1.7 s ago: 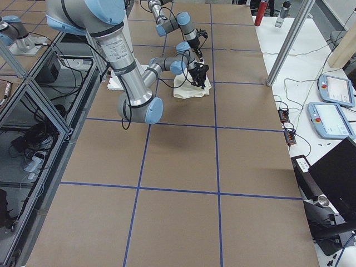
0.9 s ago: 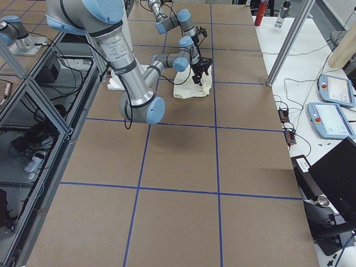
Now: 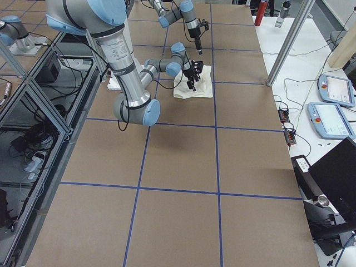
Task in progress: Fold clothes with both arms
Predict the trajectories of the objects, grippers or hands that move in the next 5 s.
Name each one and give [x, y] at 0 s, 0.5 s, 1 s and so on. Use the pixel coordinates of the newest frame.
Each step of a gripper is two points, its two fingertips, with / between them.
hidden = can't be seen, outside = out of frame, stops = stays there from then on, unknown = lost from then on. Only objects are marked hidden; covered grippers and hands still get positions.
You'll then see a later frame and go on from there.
robot's left gripper: [201, 50]/[201, 55] [200, 50]/[200, 55] [199, 51]/[199, 56] [193, 58]/[193, 61] [191, 64]/[191, 65] [190, 64]/[190, 64] [188, 63]/[188, 64] [186, 62]/[186, 64] [180, 64]/[180, 66] stops
robot's right gripper: [198, 82]/[195, 91] [215, 91]/[212, 100] [227, 91]/[223, 100] [227, 84]/[223, 94] stops

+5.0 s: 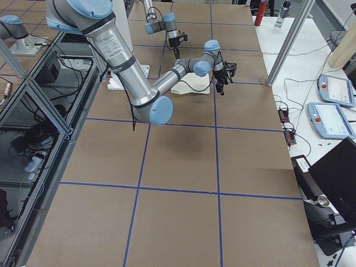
robot's left gripper: [179, 64]/[179, 65] [178, 61]/[178, 62] [178, 59]/[177, 60] [180, 64]/[180, 66] [181, 65]/[181, 68] [184, 61]/[184, 64] [191, 61]/[192, 64] [192, 63]/[193, 67] [191, 64]/[192, 67] [190, 62]/[191, 66] [193, 52]/[192, 56]

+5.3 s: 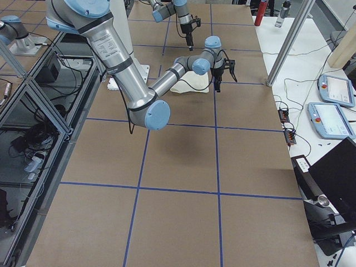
robot's left gripper: [192, 47]/[191, 52] [193, 36]/[190, 41] [197, 21]/[193, 27] [202, 2]/[197, 9] outside/[195, 0] outside outside outside outside stops
robot's right gripper: [220, 82]/[219, 92] [221, 92]/[223, 103] [214, 117]/[218, 130] [197, 149]/[202, 165] [186, 159]/[188, 177] [179, 165]/[179, 184] [177, 169]/[177, 188] [176, 170]/[175, 189] [176, 170]/[175, 189] [178, 168]/[178, 187] [178, 167]/[178, 186]

